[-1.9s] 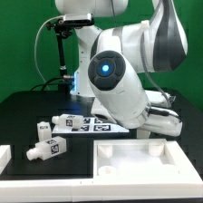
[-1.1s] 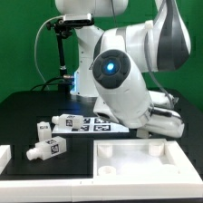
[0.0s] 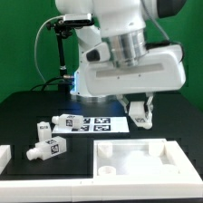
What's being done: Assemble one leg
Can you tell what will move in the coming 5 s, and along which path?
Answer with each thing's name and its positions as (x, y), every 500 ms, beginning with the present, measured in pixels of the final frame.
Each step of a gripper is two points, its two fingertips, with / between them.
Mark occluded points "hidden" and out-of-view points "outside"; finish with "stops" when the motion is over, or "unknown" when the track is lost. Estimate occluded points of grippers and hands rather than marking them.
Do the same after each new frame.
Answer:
white table leg with marker tags: (140, 115) (154, 111) (160, 117) (162, 120) (164, 124) (168, 134) (171, 144) (171, 150) (169, 150) stops
gripper: (132, 112)/(145, 111) (146, 105)/(161, 103) (154, 105)/(169, 103) (155, 110)/(171, 108) (157, 117)/(174, 116) (159, 122)/(176, 121) (164, 136)/(180, 135) (163, 142)/(179, 141) (155, 144)/(187, 142) (151, 141)/(188, 138) (155, 144)/(187, 142)

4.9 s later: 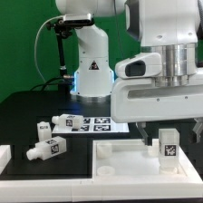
gripper: (152, 145)/(190, 142) (163, 143)/(180, 143) (159, 143)/(171, 146) (160, 141)/(169, 146) (160, 139)/(197, 143) (153, 144)/(191, 143) (163, 143)/(180, 144) (161, 143)/(173, 146) (161, 141)/(170, 147) (156, 141)/(191, 145) (150, 145)/(187, 143)

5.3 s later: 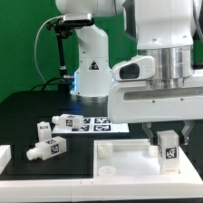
gripper: (157, 145)/(179, 144) (161, 143)/(176, 146) (167, 142)/(172, 147) (154, 140)/(182, 147) (149, 144)/(186, 145) (155, 147)/(187, 147) (163, 146)/(178, 148) (170, 145)/(175, 151) (157, 146)/(181, 154) (151, 148)/(186, 152) (157, 149)/(186, 150)

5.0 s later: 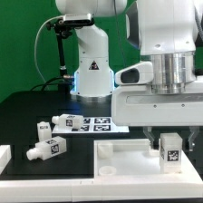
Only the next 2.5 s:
gripper: (157, 149)/(186, 150) (162, 149)/(178, 151) (167, 147)/(172, 152) (169, 146)/(170, 153) (170, 143)/(170, 156) (174, 132)/(175, 144)

